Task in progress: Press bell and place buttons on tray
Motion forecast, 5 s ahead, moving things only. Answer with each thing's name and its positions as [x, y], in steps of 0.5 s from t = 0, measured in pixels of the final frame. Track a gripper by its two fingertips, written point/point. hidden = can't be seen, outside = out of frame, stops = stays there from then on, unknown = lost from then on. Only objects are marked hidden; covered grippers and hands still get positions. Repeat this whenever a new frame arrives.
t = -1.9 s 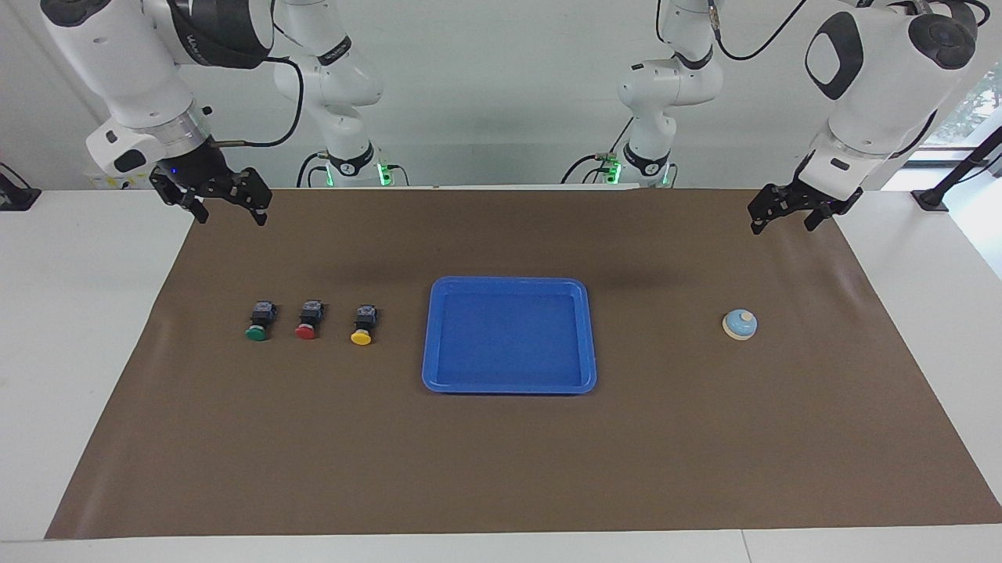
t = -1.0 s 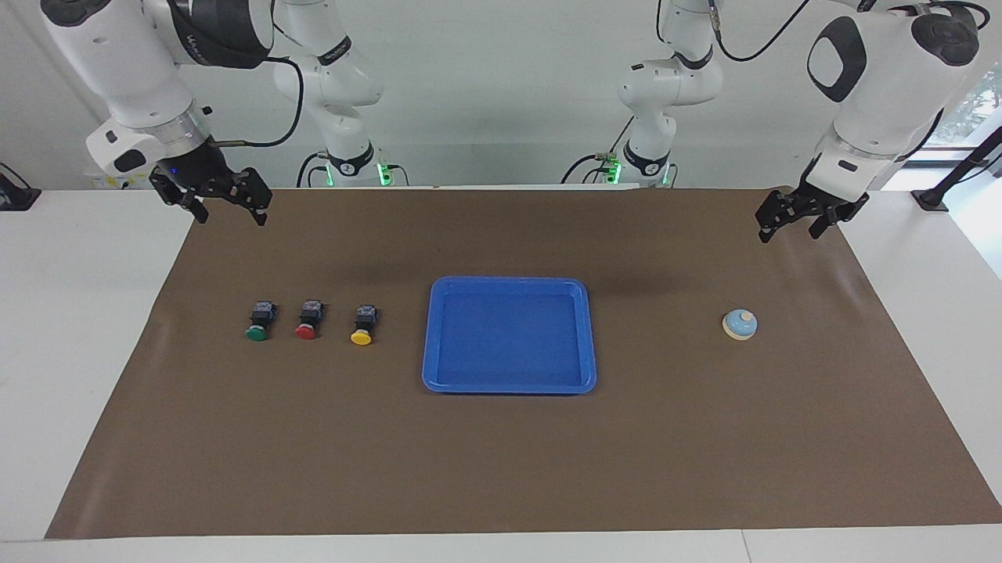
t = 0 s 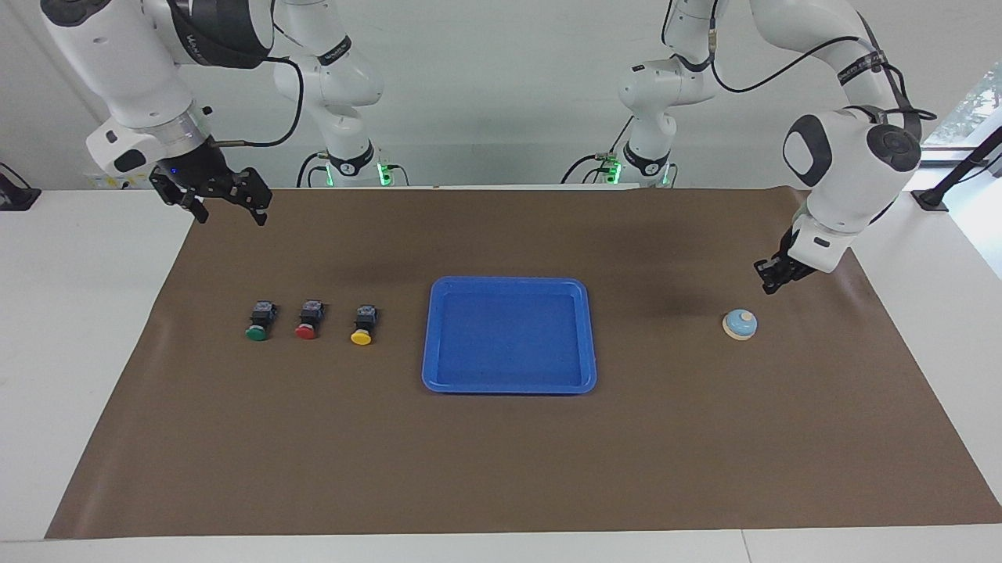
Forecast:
robot's left gripper: [773, 286]/[774, 286] [762, 314]/[762, 314] [754, 317]/[754, 317] [770, 294]/[776, 293] [764, 243]/[807, 235] [748, 240]/[793, 233] [737, 233]/[783, 227] stops
robot's right gripper: [205, 218]/[260, 220] [205, 218]/[260, 220] [205, 218]/[260, 220] [205, 218]/[260, 220] [205, 218]/[260, 220] [190, 217]/[244, 221] [142, 250]/[191, 255] [215, 299]/[258, 303] [227, 299]/[267, 304] [237, 306]/[271, 310] [248, 310]/[266, 312]

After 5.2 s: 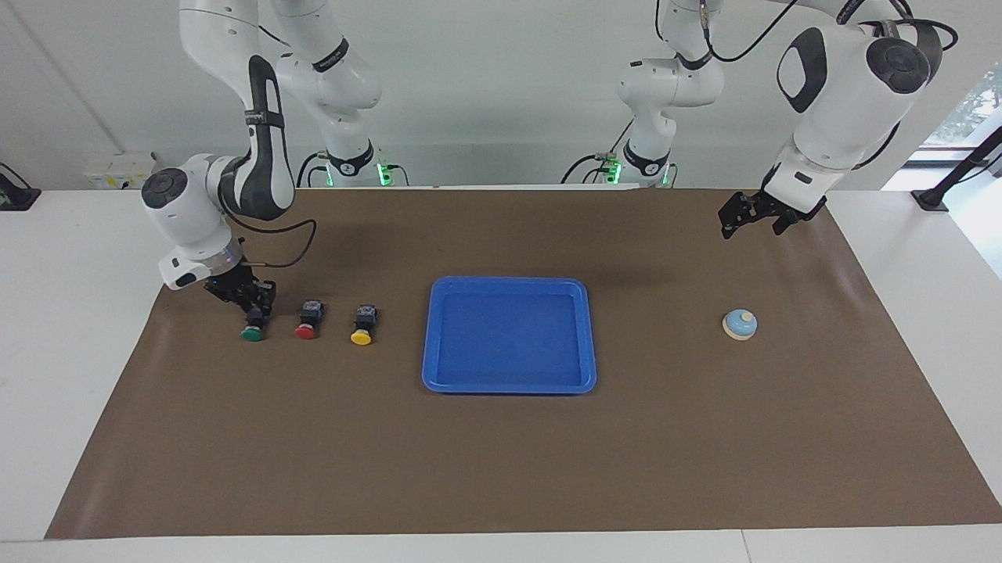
green push button: [255, 321] [265, 314] [383, 314] [429, 314] [459, 332] stops
red push button: [310, 321] [310, 321] [310, 321] [310, 321] [310, 321] [310, 321] [310, 321] [310, 321] [310, 321] [314, 321] [381, 329]
robot's right gripper: [249, 310]/[266, 312] [256, 302]/[275, 303] [375, 301]/[395, 301] [446, 312]/[465, 312] [450, 323]/[467, 325] [417, 310]/[457, 316] [308, 310]/[351, 316] [285, 315]/[326, 320] [290, 311]/[322, 314] [299, 311]/[316, 313] [314, 311]/[334, 311]

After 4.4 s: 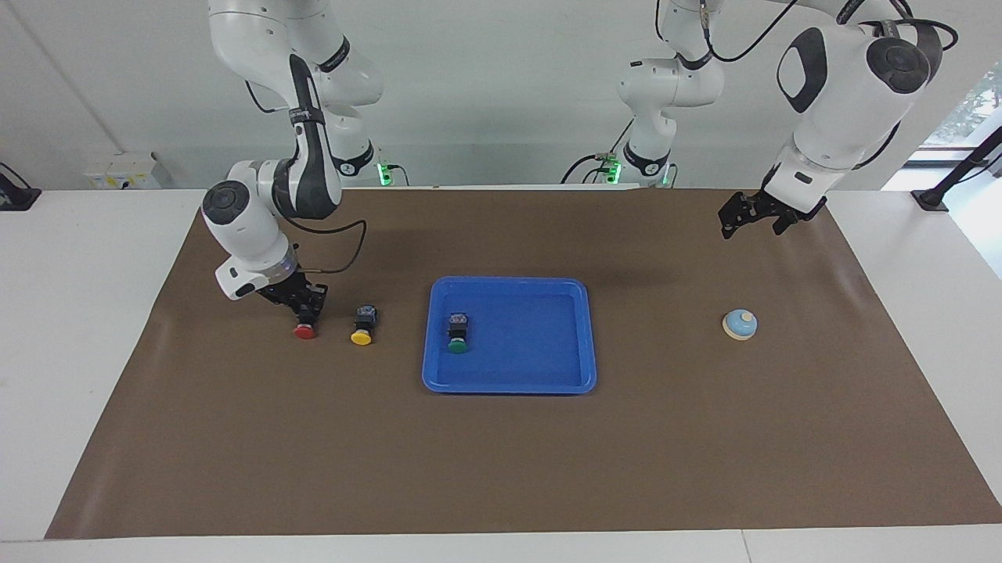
red push button: [307, 321] [374, 328] [441, 336] [499, 342] [515, 340] stops
robot's right gripper: [298, 311]/[315, 313] [307, 311]/[326, 312] [436, 317]/[456, 316] [504, 339]/[523, 339] [505, 329]/[524, 331] [486, 315]/[526, 319] [409, 308]/[457, 312] [335, 314]/[378, 324] [337, 307]/[376, 317] [349, 308]/[375, 315] [360, 311]/[376, 315]

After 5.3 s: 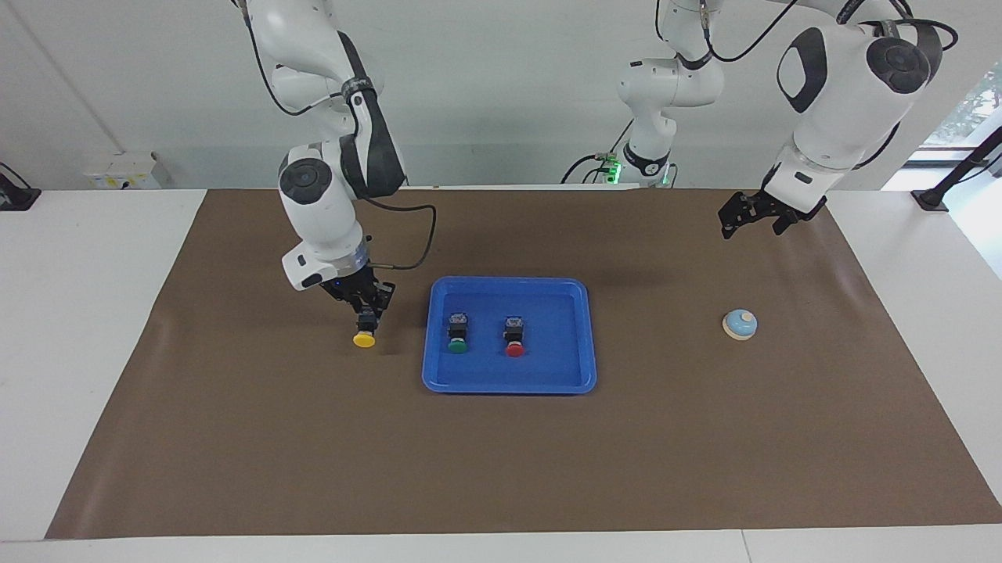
yellow push button: [366, 327] [467, 326] [545, 330] [564, 343] [580, 344] stops
robot's right gripper: [360, 310]/[378, 314] [461, 292]/[481, 291] [536, 320]/[555, 319] [556, 327]/[575, 327] [568, 332]/[586, 332] [565, 325]/[586, 327] [548, 324]/[591, 327] [476, 313]/[527, 319] [319, 279]/[375, 282] [215, 241]/[273, 246] [193, 223]/[248, 231]

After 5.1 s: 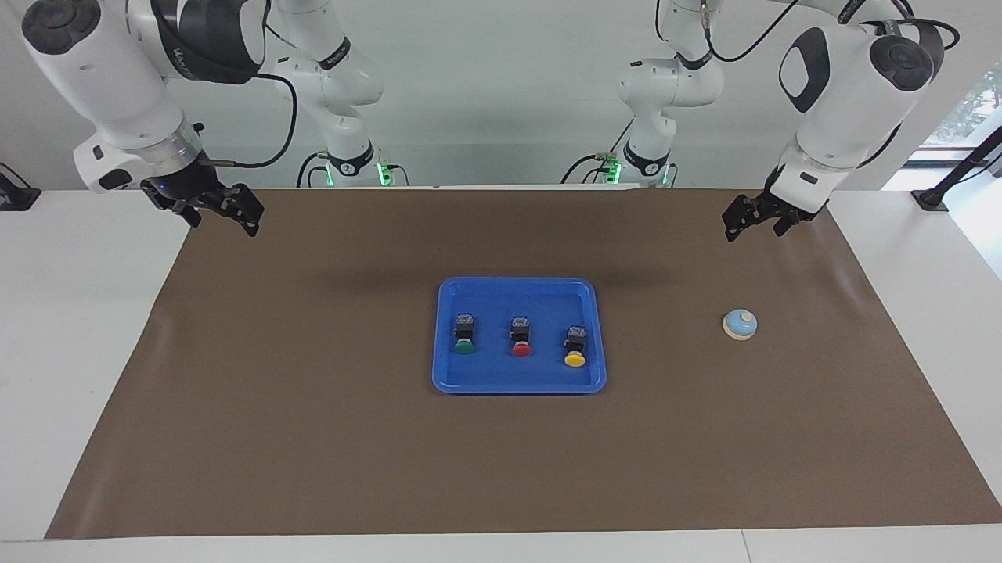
robot's left gripper: [735, 235]/[779, 228] [770, 262]/[777, 261] [755, 303]/[755, 303] [757, 310]/[758, 310] [751, 311]/[751, 311] [750, 313]/[750, 313] [761, 301]/[766, 300] [754, 267]/[794, 258] [745, 235]/[790, 227] stops

